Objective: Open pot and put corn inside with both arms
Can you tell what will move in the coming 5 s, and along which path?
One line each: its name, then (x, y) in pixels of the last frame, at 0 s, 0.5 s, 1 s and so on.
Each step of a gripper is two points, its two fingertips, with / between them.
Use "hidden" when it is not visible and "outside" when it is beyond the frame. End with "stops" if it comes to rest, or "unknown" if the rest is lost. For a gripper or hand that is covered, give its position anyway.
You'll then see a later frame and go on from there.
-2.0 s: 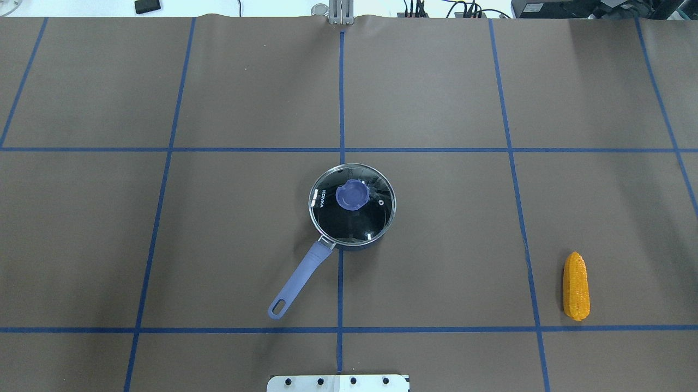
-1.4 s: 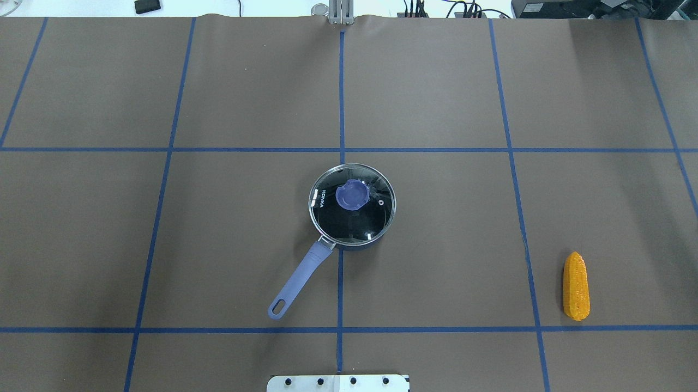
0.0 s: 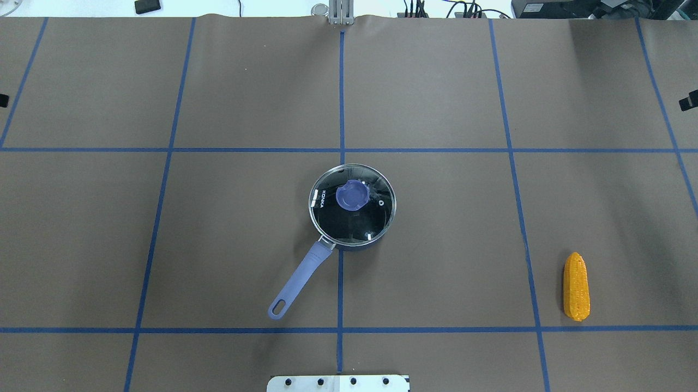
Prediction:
glass lid with blue knob: (352, 204) (352, 204) (352, 204) (352, 204) (352, 204) (352, 204) (353, 203) (355, 203) (319, 191) (219, 172) (147, 195)
robot's left gripper: outside/(4, 103) (124, 96)/(164, 99) (228, 124)/(273, 124) (303, 162)/(350, 159) (328, 185)/(373, 180) (331, 196)/(376, 192) (335, 198)/(370, 195) (338, 197)/(369, 194) (303, 181)/(338, 182) (198, 159)/(230, 168) (110, 180)/(135, 194)
robot's right gripper: (684, 105)/outside (649, 114)/(691, 107) (646, 116)/(689, 109) (647, 116)/(689, 110) (647, 116)/(689, 110) (647, 116)/(689, 110) (647, 116)/(689, 110) (646, 116)/(689, 110) (645, 116)/(687, 109) (642, 119)/(684, 112) (641, 121)/(683, 114)

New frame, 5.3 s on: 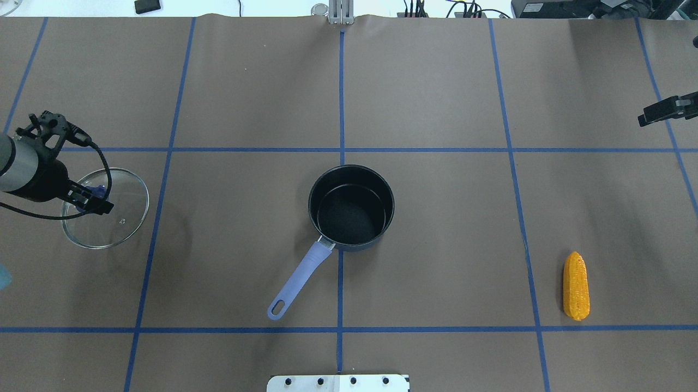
yellow corn cob: (576, 286) (576, 286) (576, 286) (576, 286) (576, 286) (576, 286) (576, 286) (576, 286) (575, 286) (575, 276) (574, 246)
robot's left gripper: (87, 195)/(111, 209) (75, 204)/(98, 217) (72, 201)/(103, 219) (34, 177)/(68, 195) outside outside outside stops
robot's right gripper: (642, 122)/(684, 115) (642, 121)/(684, 114) (640, 121)/(682, 113) (634, 119)/(676, 111) (601, 127)/(643, 123) (572, 174)/(616, 173) (567, 240)/(615, 242) (555, 278)/(601, 281) (555, 291)/(590, 293) (561, 287)/(581, 288) (560, 253)/(581, 253)

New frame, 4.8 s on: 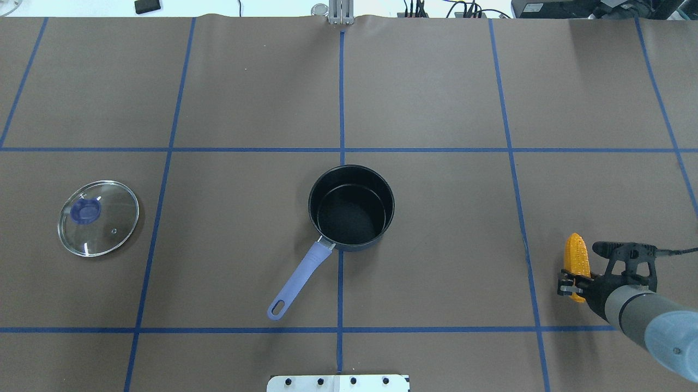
yellow corn cob: (577, 268) (564, 221) (517, 167) (440, 132) (372, 163) (346, 197) hidden hidden (342, 215) stops
robot's right gripper: (563, 273)/(584, 274) (557, 230)/(578, 230) (503, 175)/(524, 175) (426, 140)/(448, 142) (356, 167)/(377, 170) (323, 197)/(361, 202) (332, 165)/(376, 171) (418, 82)/(464, 81) (570, 58)/(613, 46) (679, 113)/outside outside

